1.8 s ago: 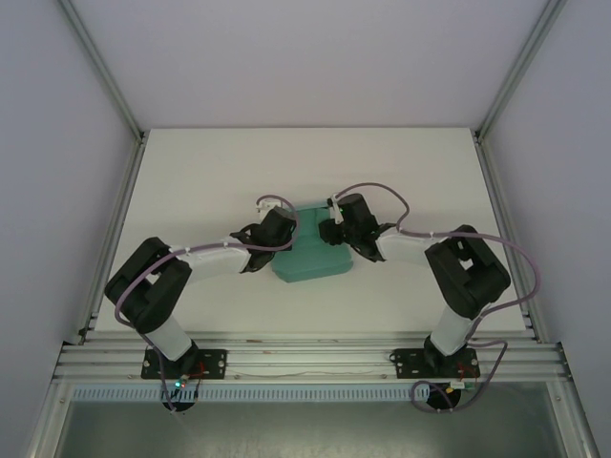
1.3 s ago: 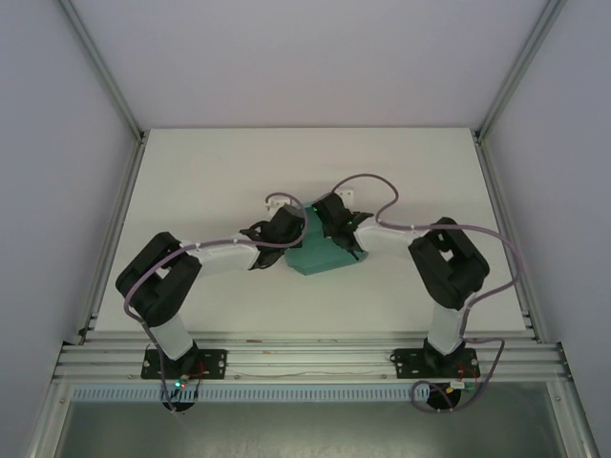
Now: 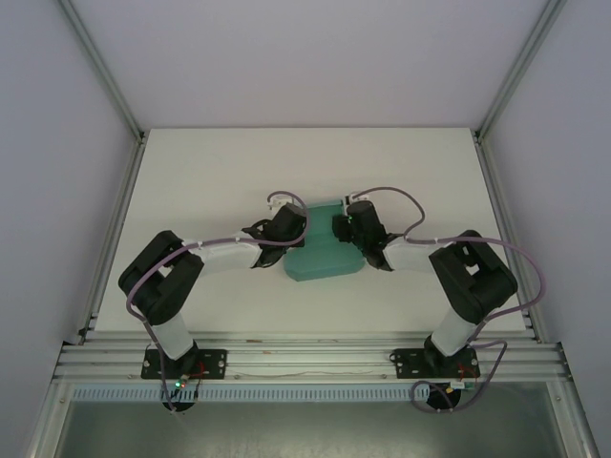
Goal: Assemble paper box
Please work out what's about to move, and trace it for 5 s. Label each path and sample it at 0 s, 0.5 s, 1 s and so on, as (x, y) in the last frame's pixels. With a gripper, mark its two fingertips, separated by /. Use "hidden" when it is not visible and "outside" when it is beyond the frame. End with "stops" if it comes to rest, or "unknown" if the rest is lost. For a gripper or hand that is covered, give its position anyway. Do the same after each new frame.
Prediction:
teal paper box: (322, 242) (326, 239) (326, 240) (320, 243) (309, 257) (298, 271) (306, 260) (310, 255) stops
robot's left gripper: (294, 227)/(295, 227) (297, 225)/(298, 225) (299, 223)/(300, 223) (292, 223)/(293, 223) (296, 213)/(297, 213) (307, 235)/(307, 236) (310, 232)/(310, 233) (309, 220)/(313, 238) (316, 195)/(325, 228) (246, 166)/(284, 173) (205, 232)/(240, 224)
robot's right gripper: (334, 219)/(345, 216) (345, 217)/(347, 217) (350, 215)/(351, 215) (330, 218)/(350, 214) (336, 214)/(367, 204) (374, 219)/(409, 218) (382, 226)/(417, 227) (381, 227)/(417, 229) (377, 230)/(412, 229) (341, 236)/(365, 216) (304, 236)/(305, 216)

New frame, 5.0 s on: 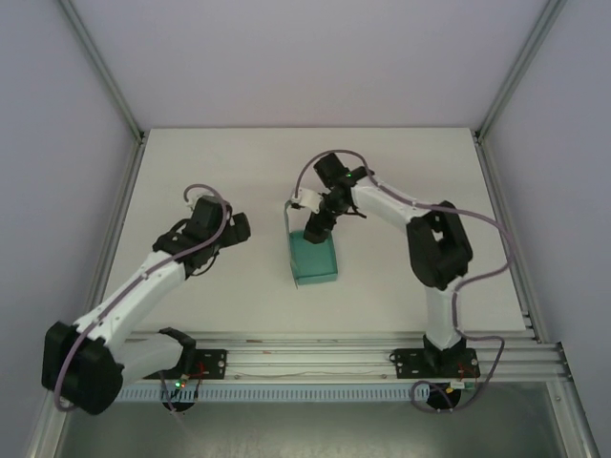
teal paper box: (310, 255) (302, 237) (305, 220) (322, 219) (322, 219) (322, 219) (322, 218) (322, 215) (322, 213) stops
robot's left gripper: (207, 231)/(242, 224) (195, 242)/(229, 232) (200, 246)/(234, 237) (226, 232)/(258, 232) (272, 187)/(297, 204) (290, 190)/(303, 205) (292, 201)/(299, 209) (298, 202)/(298, 203) (299, 197)/(300, 197) (302, 196)/(302, 196) (305, 202)/(305, 202)
robot's right gripper: (304, 236)/(306, 214) (305, 230)/(307, 226) (334, 235)/(339, 234) (335, 234)/(358, 230) (339, 206)/(364, 183) (342, 202)/(350, 186) (344, 199)/(348, 192) (346, 196)/(347, 194) (343, 198)/(344, 197) (340, 191)/(342, 191) (340, 198)/(342, 198)

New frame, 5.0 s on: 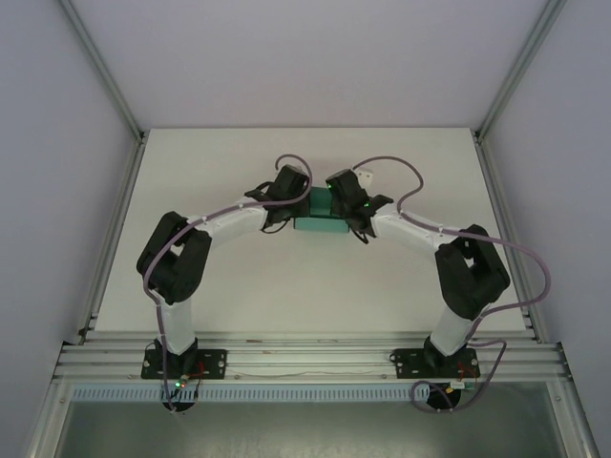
teal paper box: (321, 210) (319, 219) (318, 226) (318, 225) (318, 223) (318, 222) (318, 222) (319, 242) stops
robot's left gripper: (305, 203)/(305, 203) (297, 212)/(315, 213) (275, 204)/(308, 205) (274, 208)/(305, 206) (288, 218)/(311, 217) (290, 216)/(307, 214) (297, 220)/(303, 219) (295, 238)/(298, 238) (293, 239)/(295, 239) (286, 237)/(297, 234) (294, 214)/(316, 238)
robot's right gripper: (340, 199)/(342, 199) (340, 211)/(342, 211) (338, 218)/(341, 217) (334, 228)/(339, 226) (332, 240)/(349, 234) (334, 252)/(365, 238) (336, 226)/(367, 222) (329, 234)/(355, 235) (319, 239)/(338, 242) (321, 232)/(330, 234) (328, 233)/(337, 238)

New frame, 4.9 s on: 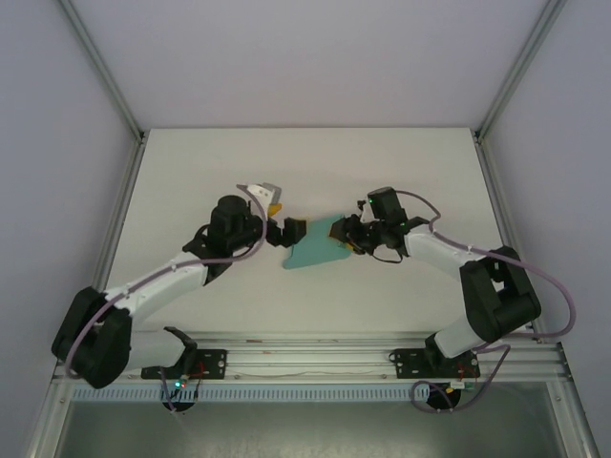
teal paper box: (318, 241) (320, 244) (322, 246) (322, 247) (322, 250) (320, 255) (319, 260) (321, 260) (320, 258) (321, 253) (324, 254)
robot's left gripper: (285, 206)/(309, 223) (298, 236)/(312, 270) (294, 236)/(305, 269) (301, 244)/(305, 259) (300, 247)/(303, 261) (295, 261)/(297, 275) (299, 259)/(300, 273) (301, 259)/(302, 272) (302, 257)/(303, 270) (304, 253)/(306, 267) (304, 247)/(309, 269)
robot's right gripper: (326, 235)/(335, 239) (333, 231)/(340, 241) (331, 236)/(338, 248) (331, 234)/(338, 248) (334, 231)/(347, 254) (368, 200)/(398, 204) (347, 248)/(362, 223) (345, 243)/(351, 234) (345, 238)/(345, 238) stops

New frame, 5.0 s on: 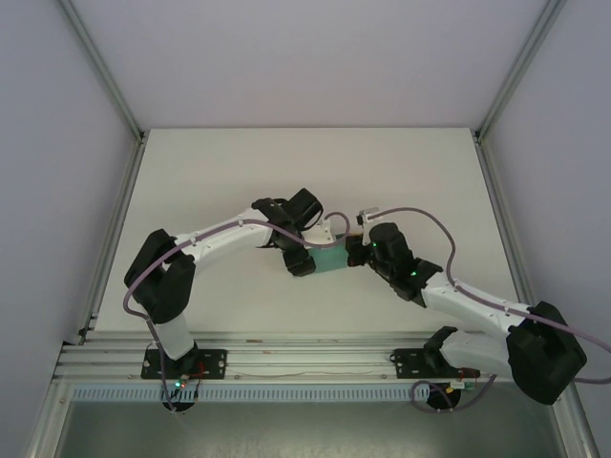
robot's left gripper: (305, 246)/(309, 269) (286, 225)/(306, 256) (281, 244)/(291, 255) (286, 240)/(291, 244) (288, 242)/(288, 242) (289, 243)/(289, 243) (288, 246)/(288, 246) (289, 247)/(289, 247) (292, 258)/(292, 258) stops
robot's right gripper: (343, 236)/(344, 236) (342, 238)/(343, 238) (341, 237)/(341, 237) (340, 237)/(340, 237) (339, 237)/(340, 237) (339, 241)/(339, 241) (338, 242)/(338, 242) (338, 243)/(339, 242) (338, 246)/(343, 244) (336, 239)/(361, 231) (340, 236)/(356, 234)

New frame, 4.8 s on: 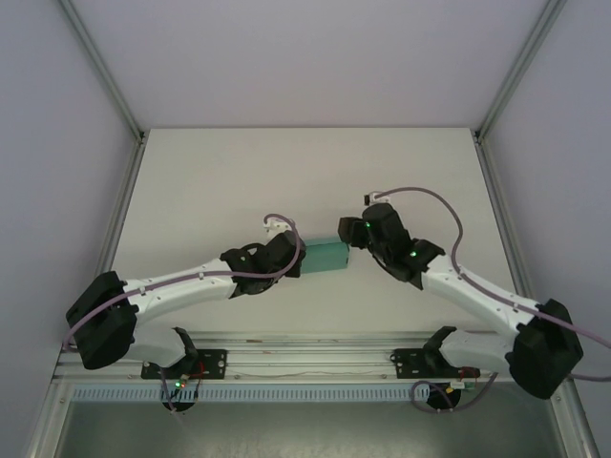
robot's left gripper: (293, 255)/(293, 255) (284, 257)/(296, 260) (267, 260)/(300, 274) (271, 254)/(299, 256) (288, 263)/(299, 262) (296, 260)/(297, 260) (276, 254)/(297, 253) (255, 229)/(290, 230) (277, 247)/(300, 248) (287, 251)/(297, 251) (287, 247)/(287, 247)
robot's right gripper: (339, 224)/(358, 221) (339, 235)/(352, 234) (338, 237)/(350, 235) (338, 236)/(349, 235) (337, 237)/(343, 236) (341, 237)/(341, 236) (336, 237)/(345, 234) (330, 221)/(351, 210) (343, 237)/(360, 230) (340, 242)/(353, 237) (336, 242)/(337, 241)

